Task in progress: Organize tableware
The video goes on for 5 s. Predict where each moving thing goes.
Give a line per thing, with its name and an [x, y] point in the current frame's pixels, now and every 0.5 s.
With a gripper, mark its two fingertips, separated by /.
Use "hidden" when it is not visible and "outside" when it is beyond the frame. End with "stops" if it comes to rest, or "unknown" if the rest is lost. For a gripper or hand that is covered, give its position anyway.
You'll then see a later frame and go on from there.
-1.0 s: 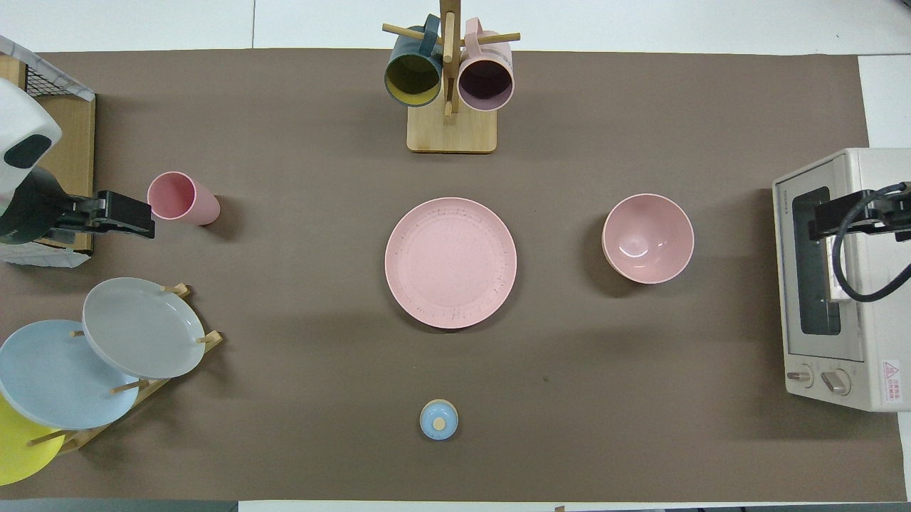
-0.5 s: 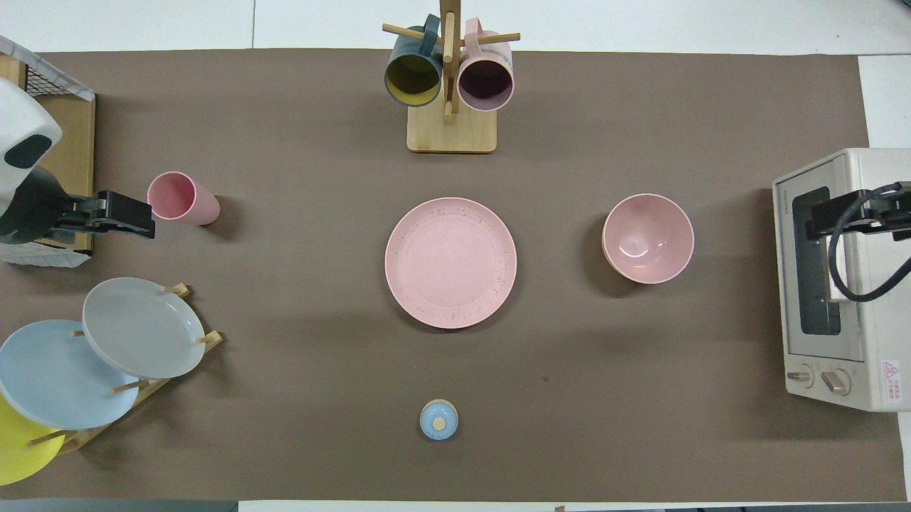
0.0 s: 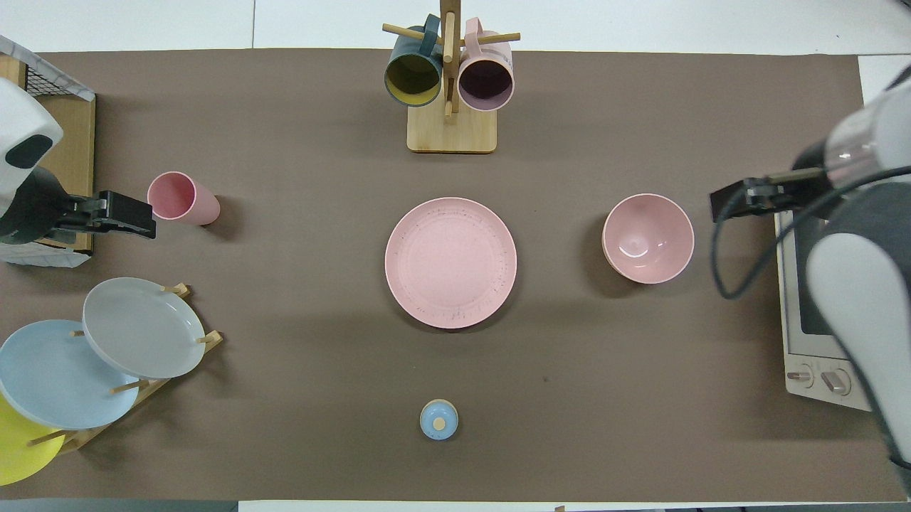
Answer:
pink bowl: [648, 239] hidden hidden hidden hidden [488, 229] [470, 241] [453, 254] stops
pink cup: [182, 198] [182, 198] [182, 198] [182, 198] [182, 198] [182, 198] [182, 198] [181, 197] [172, 191] [205, 185] [342, 212]
robot's left gripper: [147, 228]/[71, 233] [147, 228]/[71, 233] [147, 227]/[71, 232] [152, 215]/[78, 220] [197, 193]/[136, 199] [209, 184]/[152, 190] [222, 185]/[169, 191] [220, 194]/[190, 198] [200, 192]/[197, 192] [208, 172]/[204, 173] [379, 200]/[375, 201]
robot's right gripper: [739, 196]/[669, 203] [628, 205]/[573, 210] [621, 238]/[577, 243] [611, 248]/[600, 250] [587, 243]/[585, 244] [438, 237]/[435, 237] [415, 243]/[413, 243] [413, 256]/[408, 256] [453, 232]/[417, 229] [670, 188]/[594, 184] [770, 221]/[697, 214]

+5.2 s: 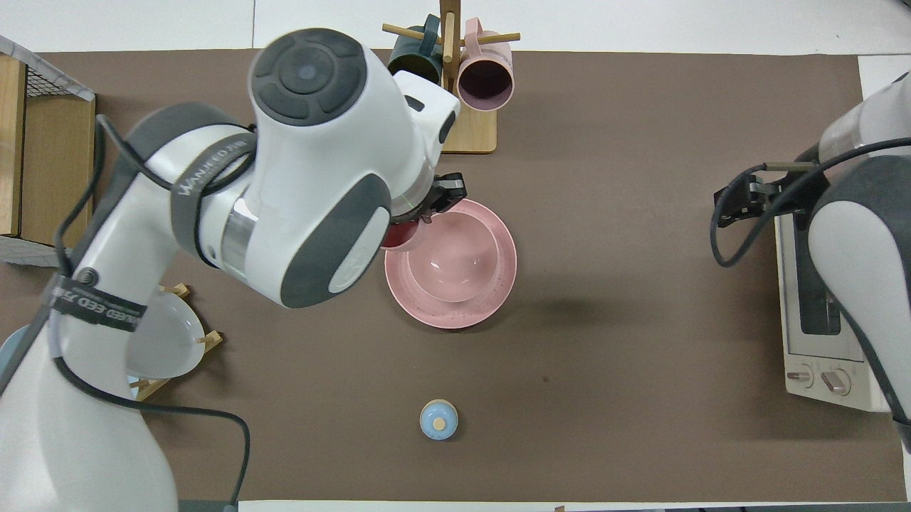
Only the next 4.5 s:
pink cup: [399, 225] hidden hidden hidden [457, 250] stops
robot's left gripper: [424, 213]/[421, 214] [466, 231]/[463, 231] [471, 234]/[468, 235] [468, 238]/[466, 239] [475, 237]/[461, 242] [475, 216]/[421, 235] [308, 178]/[240, 195] [172, 200]/[101, 207] [164, 226]/[90, 232] [152, 230]/[73, 232]
robot's right gripper: [797, 220]/[724, 219] [832, 221]/[760, 222] [841, 232]/[771, 237] [844, 226]/[771, 233] [859, 228]/[785, 232] [874, 234]/[799, 237] [909, 224]/[831, 224] [900, 224]/[822, 226] stops

